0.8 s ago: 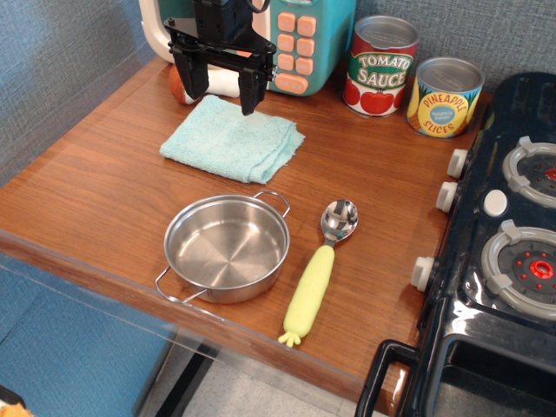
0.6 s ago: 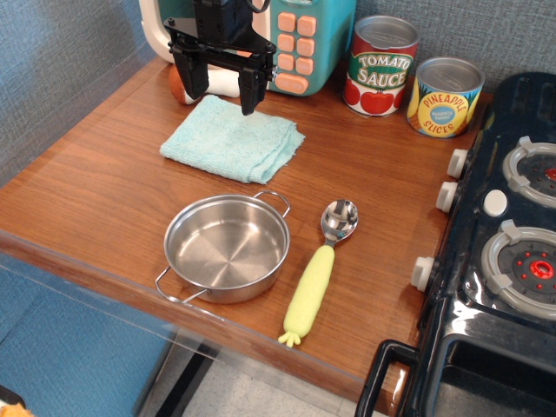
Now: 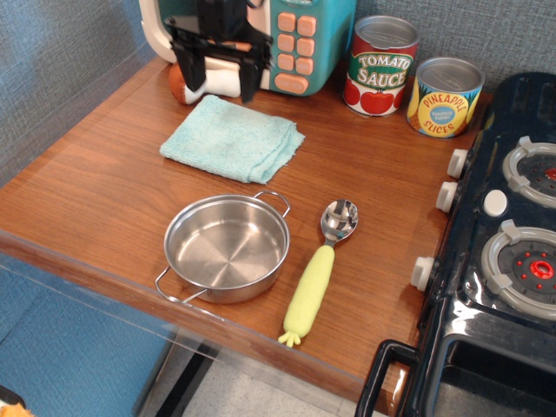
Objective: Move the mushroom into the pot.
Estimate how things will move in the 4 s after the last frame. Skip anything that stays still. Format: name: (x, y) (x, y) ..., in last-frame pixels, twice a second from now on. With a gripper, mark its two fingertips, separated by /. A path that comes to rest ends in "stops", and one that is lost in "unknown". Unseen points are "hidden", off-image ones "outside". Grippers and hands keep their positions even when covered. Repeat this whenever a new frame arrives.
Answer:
brown and white toy mushroom: (203, 82) (203, 82) (203, 82) (203, 82) (195, 63) (191, 48) (221, 114) (242, 185) (230, 219)
black robot gripper: (195, 89)/(247, 102) (170, 63)/(222, 72) (167, 74)/(214, 81) (163, 85)/(206, 90) (156, 69)/(191, 73) (152, 57)/(181, 61) (176, 120)/(207, 126) (194, 186)/(226, 197) (189, 186)/(244, 208)

